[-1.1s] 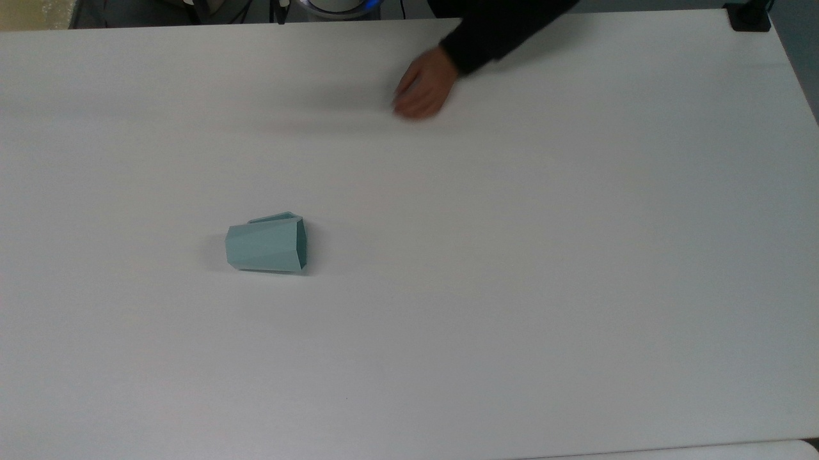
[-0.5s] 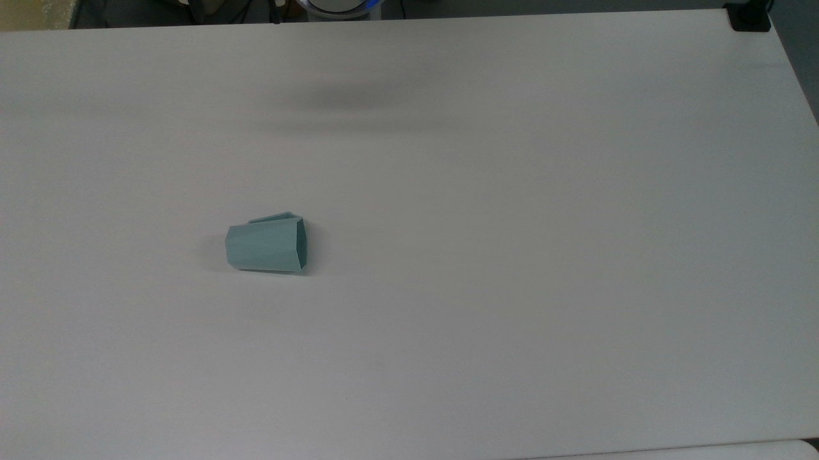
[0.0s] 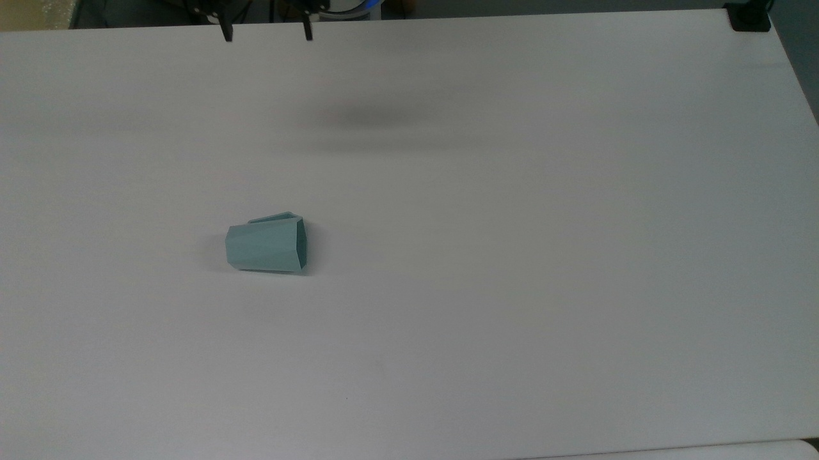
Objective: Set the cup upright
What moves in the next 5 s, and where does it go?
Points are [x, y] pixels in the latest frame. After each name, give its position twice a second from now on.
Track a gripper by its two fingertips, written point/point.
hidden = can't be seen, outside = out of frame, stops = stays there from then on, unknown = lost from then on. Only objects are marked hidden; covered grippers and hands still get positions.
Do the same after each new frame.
teal hexagonal cup: [267, 244] [267, 244] [267, 244] [267, 244] [267, 244] [267, 244] [267, 244] [267, 246] [269, 247] [270, 239] [291, 204]
black two-finger gripper: [229, 41]/[310, 40] [253, 101]/[334, 102] [280, 147]/[349, 171] [295, 189]/[348, 216] [297, 213]/[340, 234] [279, 222]/[320, 241] [260, 226]/[298, 245] [257, 233]/[276, 242] [257, 237]/[266, 241] [254, 227]/[263, 231] [266, 190]/[275, 194]

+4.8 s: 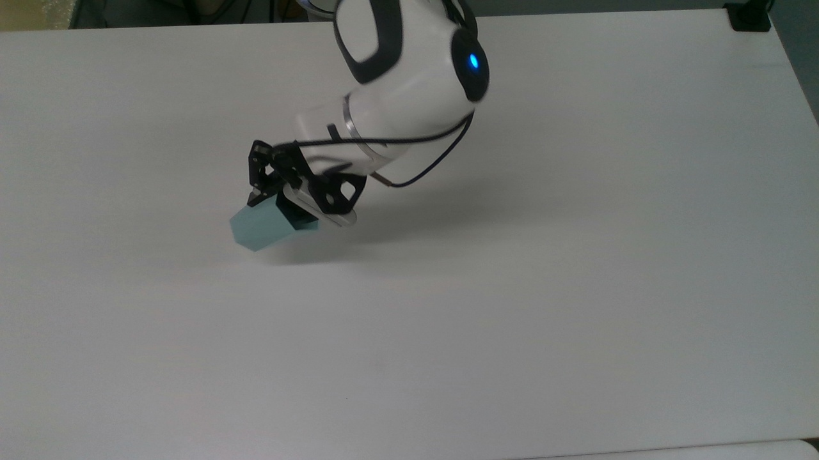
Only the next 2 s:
teal hexagonal cup: [271, 220] [333, 169] [363, 160] [367, 164] [363, 167]
black two-finger gripper: [250, 204]/[258, 208] [303, 160]/[312, 162] [332, 154]/[341, 157] [336, 159]/[347, 162] [328, 160]/[347, 167]

